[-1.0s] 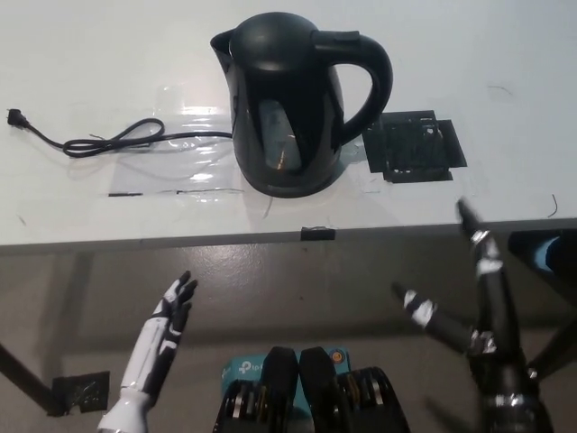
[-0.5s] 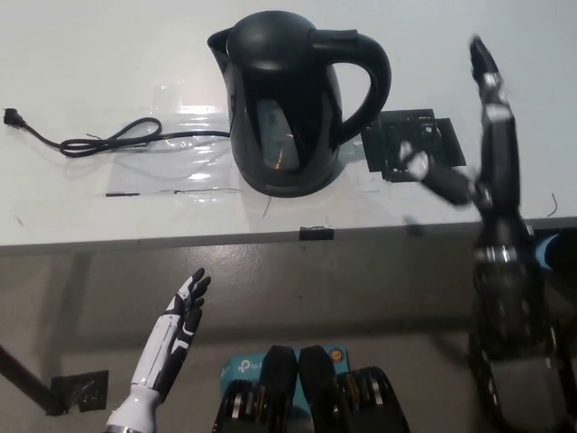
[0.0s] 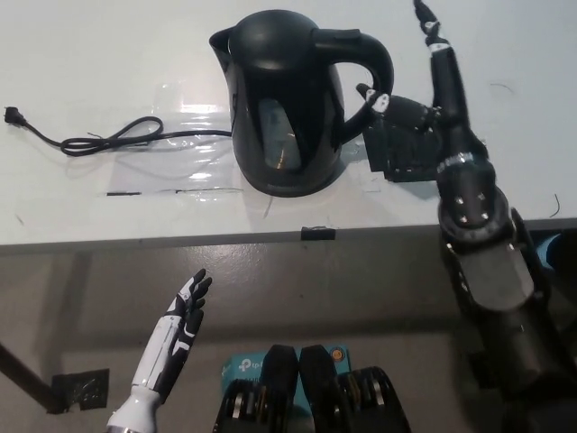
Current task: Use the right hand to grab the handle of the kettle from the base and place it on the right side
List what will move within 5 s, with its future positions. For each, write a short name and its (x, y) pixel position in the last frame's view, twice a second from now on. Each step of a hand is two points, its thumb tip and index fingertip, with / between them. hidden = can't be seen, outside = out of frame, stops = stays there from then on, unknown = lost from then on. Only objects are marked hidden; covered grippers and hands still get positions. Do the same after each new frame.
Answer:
black electric kettle: (295, 100) (295, 99) (299, 91) (312, 71) (338, 41) (386, 16) (417, 53) (425, 72) (426, 84) stops
left hand: (200, 310)/(204, 270) (199, 310)/(203, 269) (198, 310)/(202, 269) (198, 308)/(203, 267) (197, 304)/(202, 263) (193, 305)/(199, 263) (187, 307)/(192, 265) (184, 309)/(190, 267) (180, 309)/(186, 266) (176, 309)/(182, 266) (173, 310)/(179, 267)
right hand: (359, 87)/(417, 1) (353, 77)/(399, 2) (366, 58)/(395, 10) (377, 40)/(391, 17) (395, 14)/(414, 0) (446, 0)/(470, 0) (476, 7)/(501, 1) (482, 36)/(514, 7) (483, 75)/(536, 24) (471, 103)/(531, 35) (485, 130)/(560, 47)

